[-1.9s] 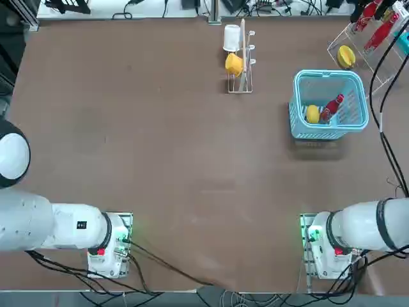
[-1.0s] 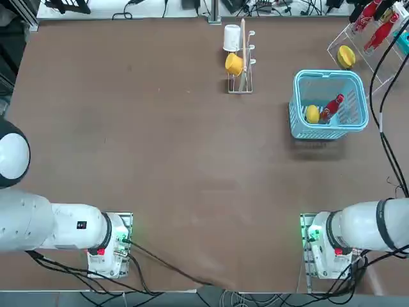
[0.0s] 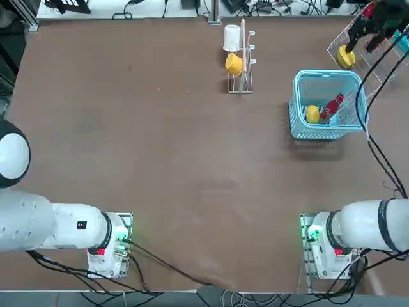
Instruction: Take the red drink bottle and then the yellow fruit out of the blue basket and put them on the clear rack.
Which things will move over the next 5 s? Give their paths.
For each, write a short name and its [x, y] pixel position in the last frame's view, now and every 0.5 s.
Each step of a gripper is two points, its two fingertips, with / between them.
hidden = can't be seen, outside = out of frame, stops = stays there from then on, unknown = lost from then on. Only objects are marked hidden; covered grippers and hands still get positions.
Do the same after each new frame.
red drink bottle: [331, 109] [331, 109] [331, 109] [331, 109] [331, 109] [331, 109] [331, 109] [331, 109] [331, 108] [339, 97] [359, 70]
right gripper: [348, 52]/[369, 51] [343, 75]/[362, 74] [338, 90]/[356, 89] [335, 98]/[351, 98] [333, 99]/[348, 99] [332, 100]/[346, 99] [332, 100]/[344, 100] [332, 101]/[342, 101] [333, 100]/[342, 100] [341, 88]/[350, 88] [362, 59]/[371, 59]

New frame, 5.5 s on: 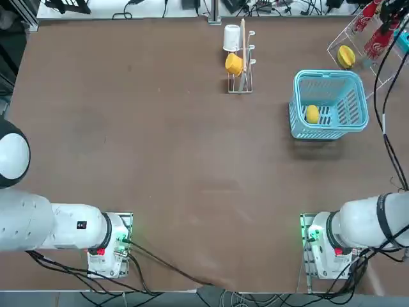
red drink bottle: [378, 43] [388, 47] [394, 43] [396, 44] [395, 51] [396, 56] stops
right gripper: [383, 30]/[392, 29] [392, 35]/[401, 34] [399, 33]/[406, 32] [404, 34]/[408, 34] [403, 41]/[408, 41] [404, 46]/[408, 46] [404, 45]/[408, 46] [404, 45]/[408, 45] [402, 48]/[408, 48] [401, 49]/[408, 49] [403, 38]/[408, 39]

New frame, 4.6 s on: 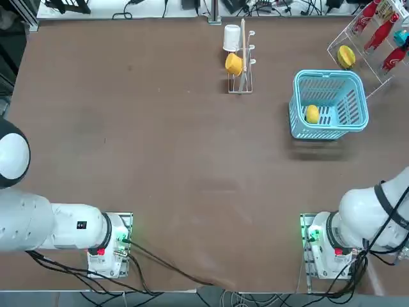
right gripper: [401, 49]/[408, 49] [403, 35]/[408, 35] [405, 20]/[408, 22] [382, 17]/[403, 13] [351, 39]/[372, 38] [331, 75]/[350, 77] [324, 88]/[342, 89] [315, 97]/[333, 99] [310, 103]/[326, 106] [307, 106]/[323, 110] [305, 110]/[320, 115]

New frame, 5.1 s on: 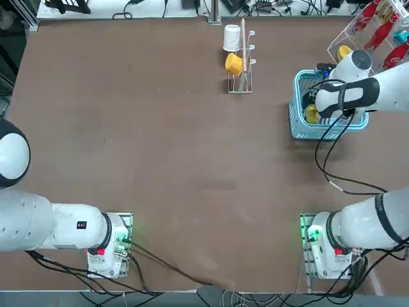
yellow lemon-like fruit: [313, 114] [313, 114] [312, 115] [312, 115] [313, 113] [316, 107] [336, 79] [359, 52] [364, 44] [367, 50] [366, 61]
right gripper: [304, 111]/[319, 116] [304, 112]/[319, 117] [304, 113]/[319, 119] [304, 114]/[318, 120] [306, 112]/[319, 117] [309, 104]/[323, 108] [325, 78]/[344, 76] [347, 53]/[369, 49] [352, 48]/[372, 43] [356, 55]/[375, 49] [355, 66]/[374, 60]

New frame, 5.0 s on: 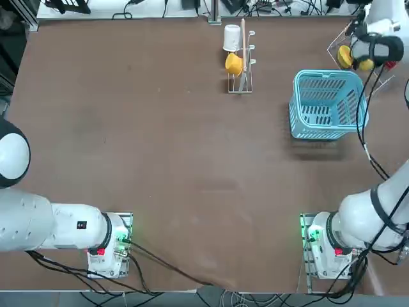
yellow lemon-like fruit: [366, 61] hidden [362, 73] [362, 73] [360, 75] stops
right gripper: [355, 66]/[374, 60] [355, 73]/[371, 68] [355, 75]/[370, 70] [354, 76]/[370, 71] [353, 76]/[372, 70] [352, 69]/[372, 63] [355, 48]/[374, 39] [362, 22]/[382, 16] [365, 9]/[387, 5] outside [351, 18]/[376, 18]

